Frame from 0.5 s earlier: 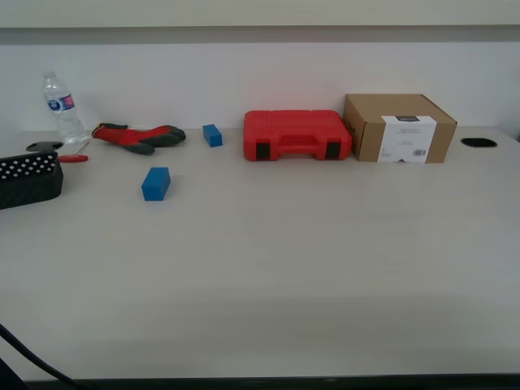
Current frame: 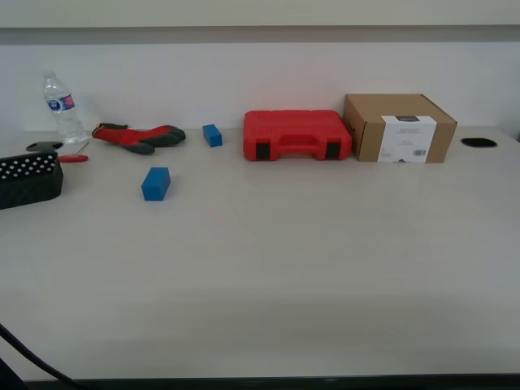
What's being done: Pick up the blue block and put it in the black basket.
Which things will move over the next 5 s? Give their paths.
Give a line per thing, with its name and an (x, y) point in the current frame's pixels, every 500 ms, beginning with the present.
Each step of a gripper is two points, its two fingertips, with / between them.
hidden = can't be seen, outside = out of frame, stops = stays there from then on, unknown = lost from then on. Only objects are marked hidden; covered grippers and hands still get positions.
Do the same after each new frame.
blue block: (156, 184) (156, 184) (156, 184) (156, 184) (156, 184) (156, 184) (159, 169) (123, 119) (21, 159) (0, 155) hidden
robot's left gripper: outside outside outside (91, 64)/(91, 64) (153, 160)/(153, 160) (147, 174)/(172, 175) (161, 200)/(175, 200) (101, 86)/(115, 94) outside/(11, 168) outside outside/(6, 173)

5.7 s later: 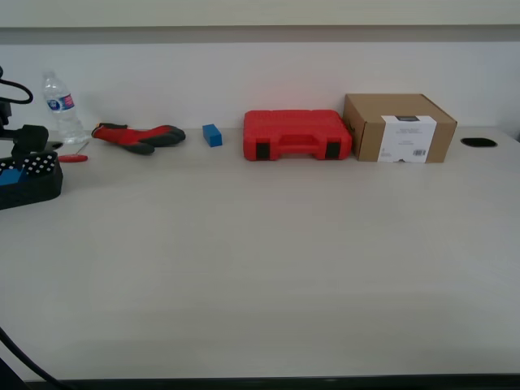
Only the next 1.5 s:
robot's left gripper: outside/(23, 171) (14, 168)/(14, 168) stops

